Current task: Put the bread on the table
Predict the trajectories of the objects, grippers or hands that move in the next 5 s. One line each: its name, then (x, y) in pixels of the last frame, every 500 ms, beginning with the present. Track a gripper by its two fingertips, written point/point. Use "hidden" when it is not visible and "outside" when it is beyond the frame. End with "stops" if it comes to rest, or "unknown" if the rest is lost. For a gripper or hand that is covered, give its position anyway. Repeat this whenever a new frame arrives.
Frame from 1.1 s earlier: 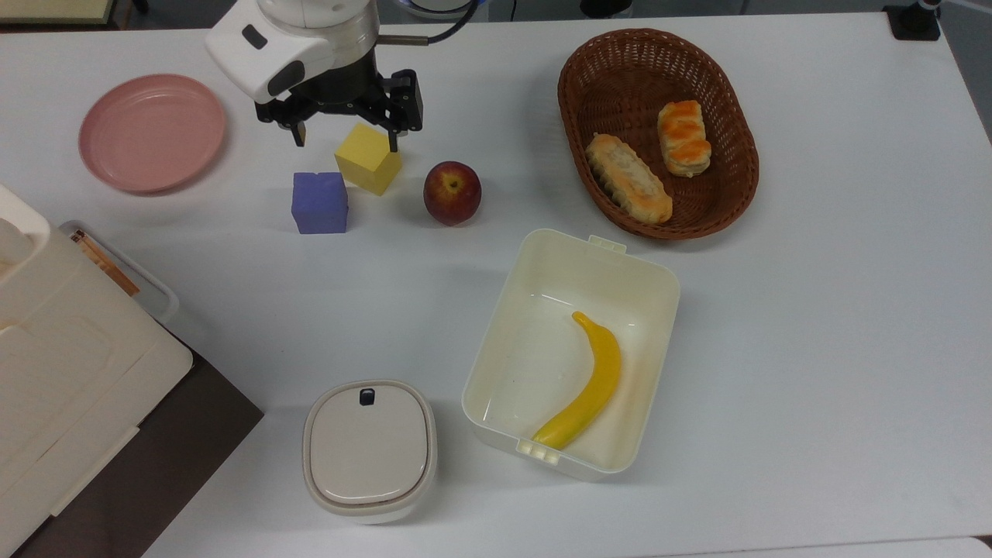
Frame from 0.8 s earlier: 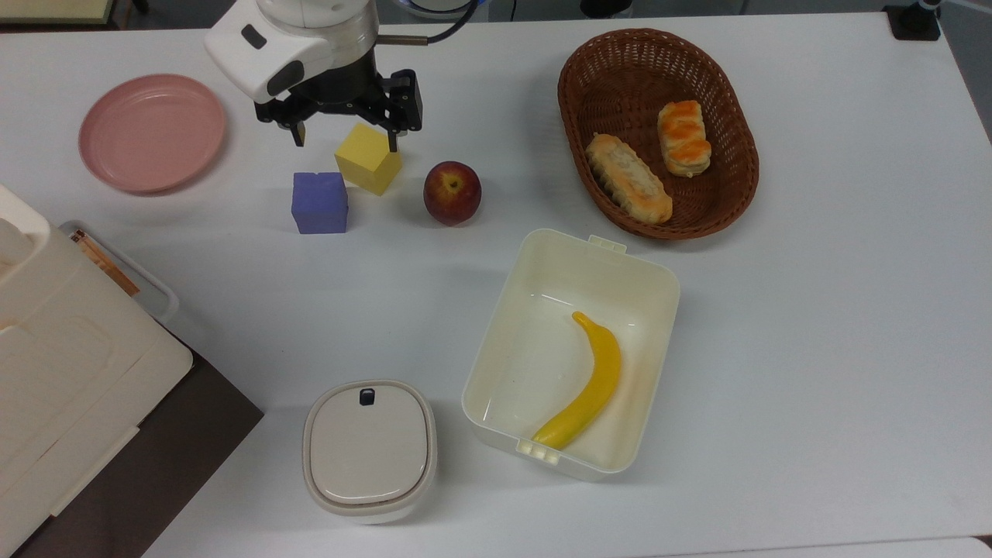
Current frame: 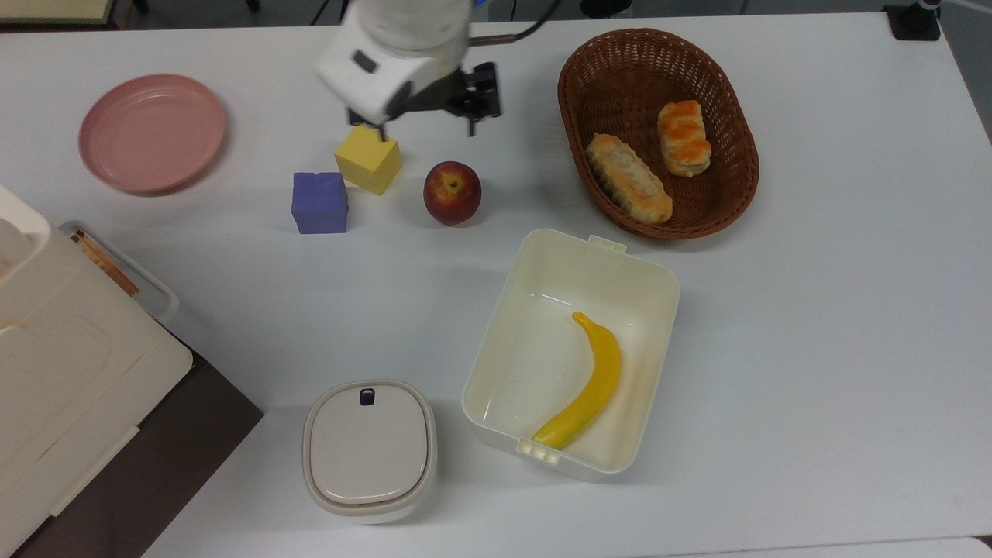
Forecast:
short golden glazed bread: (684, 138) (684, 138) (684, 138) (684, 138) (684, 138) (684, 138) (681, 139) (663, 129) (594, 115) (472, 120) (390, 164)
gripper: (384, 136)/(465, 132) (491, 115)/(566, 100) (570, 118)/(637, 100) (617, 112)/(680, 94) (647, 138)/(708, 124) (657, 153)/(717, 141) (667, 155)/(703, 148) (667, 148)/(677, 147) (601, 111)/(609, 110) (461, 124)/(471, 124) (367, 138)/(392, 142)

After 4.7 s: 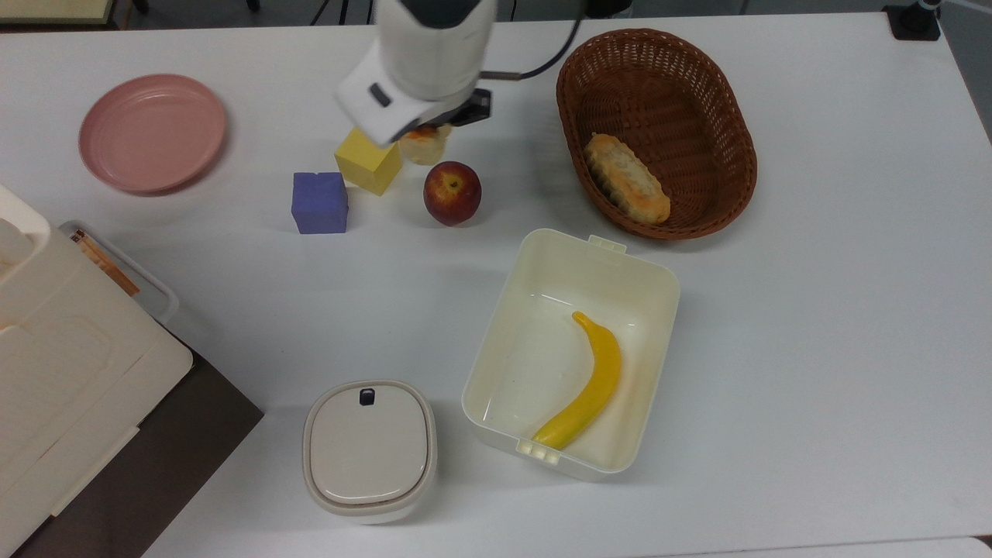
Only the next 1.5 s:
short golden glazed bread: (423, 127) (372, 191) (366, 301) (366, 304)
gripper: (425, 128)/(434, 129) (334, 132)/(387, 142) (284, 116)/(365, 133) (247, 109)/(335, 120)

